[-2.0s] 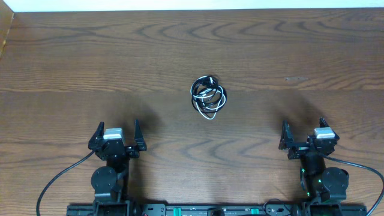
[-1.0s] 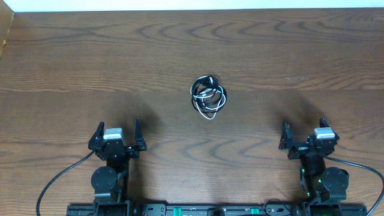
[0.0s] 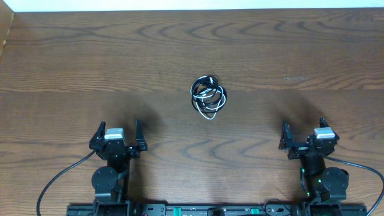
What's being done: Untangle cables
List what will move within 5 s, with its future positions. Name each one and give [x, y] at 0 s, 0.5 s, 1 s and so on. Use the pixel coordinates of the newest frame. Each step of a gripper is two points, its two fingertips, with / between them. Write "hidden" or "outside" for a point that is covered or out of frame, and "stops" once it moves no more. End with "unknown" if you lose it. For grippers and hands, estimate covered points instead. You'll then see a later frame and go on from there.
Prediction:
robot's left gripper: [106, 123]/[138, 121] [106, 123]/[138, 121] [109, 120]/[141, 120] [122, 108]/[151, 121] [147, 89]/[170, 88] [153, 108]/[174, 95] [162, 106]/[185, 96] [150, 114]/[175, 103] [149, 117]/[175, 106] stops
robot's right gripper: [284, 121]/[318, 119] [274, 124]/[300, 119] [279, 126]/[306, 111] [292, 138]/[331, 125] [263, 107]/[288, 102] [228, 101]/[247, 100] [219, 92]/[236, 94] [212, 90]/[221, 92] [208, 93]/[216, 95] [214, 91]/[218, 92] [215, 89]/[220, 90]

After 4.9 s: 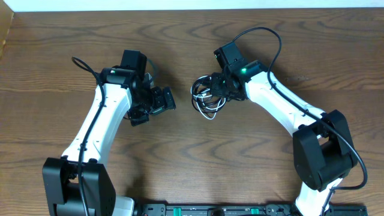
thick black cable: [208, 92] [208, 92] [208, 93] [208, 91] [209, 80] [203, 59] [209, 59] [217, 65] [200, 78] [194, 85] [189, 106]
thin black cable: [209, 96] [209, 96] [209, 96] [209, 97] [211, 98] [211, 97] [218, 97] [226, 97] [221, 91] [218, 89] [217, 89]
white cable: [208, 98] [208, 98] [207, 98] [208, 100] [212, 102] [210, 104] [219, 111] [232, 118] [232, 118] [230, 119] [229, 119]
robot's left gripper: [149, 119]/[174, 107] [149, 119]/[174, 107] [149, 119]/[174, 107] [149, 119]/[174, 107] [149, 120]/[175, 108] [149, 120]/[175, 109] [149, 120]/[175, 109] [163, 120]/[185, 104] [166, 119]/[181, 94] [163, 120]/[176, 99] [179, 119]/[189, 90]
robot's right gripper: [215, 89]/[219, 90] [214, 88]/[220, 89] [210, 90]/[214, 90] [213, 91]/[213, 91] [206, 68]/[206, 68] [201, 37]/[201, 37] [245, 12]/[245, 12] [216, 48]/[216, 48] [197, 67]/[197, 67] [194, 76]/[194, 76] [200, 101]/[200, 101]

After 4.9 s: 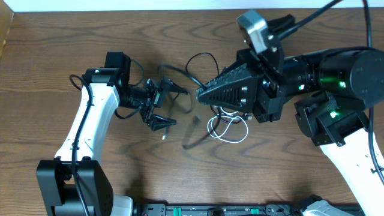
thick black cable: [188, 105] [192, 112] [178, 127] [188, 110] [196, 96] [192, 93] [183, 95] [180, 96] [180, 97] [181, 94] [183, 93]
robot's left gripper: [176, 121]/[187, 93] [184, 112]/[189, 82] [181, 105]/[181, 75] [178, 106]/[180, 77] [179, 105]/[178, 73] [179, 103]/[178, 73] [179, 102]/[178, 74] [179, 99]/[178, 77] [179, 94]/[178, 83] stops
robot's right gripper: [201, 98]/[201, 98] [202, 109]/[202, 109] [193, 96]/[193, 96] [216, 53]/[216, 53] [204, 68]/[204, 68] [197, 65]/[197, 65] [182, 71]/[182, 71] [180, 74]/[180, 74] [181, 74]/[181, 74] [184, 68]/[184, 68] [187, 67]/[187, 67]

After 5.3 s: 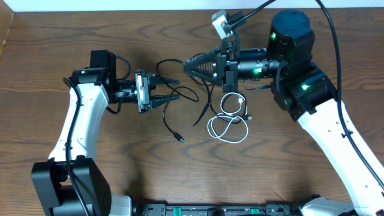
thick black cable: [183, 94] [181, 95] [180, 96] [182, 97] [196, 110] [177, 114] [136, 94] [111, 67] [103, 53] [119, 18] [135, 14]
robot's left gripper: [179, 94]/[178, 82] [179, 96]/[178, 80] [178, 91]/[178, 85] [178, 91]/[178, 90] [168, 100]/[168, 99] [153, 86]/[153, 85] [113, 57]/[113, 56] [85, 22]/[86, 21] outside outside outside
robot's right gripper: [186, 69]/[186, 69] [184, 69]/[184, 69] [182, 71]/[182, 71] [187, 68]/[187, 68] [225, 77]/[225, 77] [230, 81]/[232, 81] [231, 81]/[233, 81] [232, 82]/[233, 82] [239, 83]/[240, 83] [243, 81]/[245, 81] [246, 79]/[248, 80]

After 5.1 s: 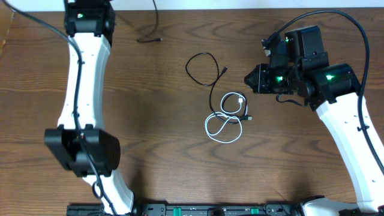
thick black cable: [139, 14] [135, 30] [113, 50] [113, 50] [114, 50] [114, 50] [114, 50] [113, 42] [110, 39] [107, 43] [107, 43]
robot's left gripper: outside outside [30, 40]/[54, 25] [66, 57]/[87, 43] [110, 81]/[130, 67] [107, 84]/[124, 70] [110, 87]/[123, 76] [112, 73]/[113, 72] [70, 35]/[79, 16] [79, 63]/[97, 45] [115, 75]/[132, 61]
robot's right gripper: [246, 80]/[248, 80] [247, 84]/[248, 84] [248, 90]/[249, 90] stops

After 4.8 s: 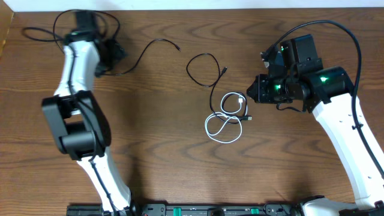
thick black cable: [107, 43] [107, 43] [107, 43] [110, 39] [109, 30] stops
robot's left gripper: [104, 69]/[121, 55] [110, 73]/[124, 57] [115, 75]/[125, 64] [122, 56]/[123, 55] [109, 38]/[119, 17] [110, 44]/[126, 27] [135, 62]/[156, 47] [184, 82]/[210, 79] [201, 104]/[221, 105] [206, 105]/[219, 106] [209, 105]/[210, 105]
robot's right gripper: [248, 92]/[251, 92] [248, 92]/[251, 92] [248, 91]/[251, 92] [248, 93]/[251, 93] [248, 93]/[251, 93] [248, 92]/[252, 92] [242, 89]/[271, 92] [241, 92]/[271, 95] [253, 91]/[282, 97] [265, 90]/[294, 99] [265, 92]/[294, 101]

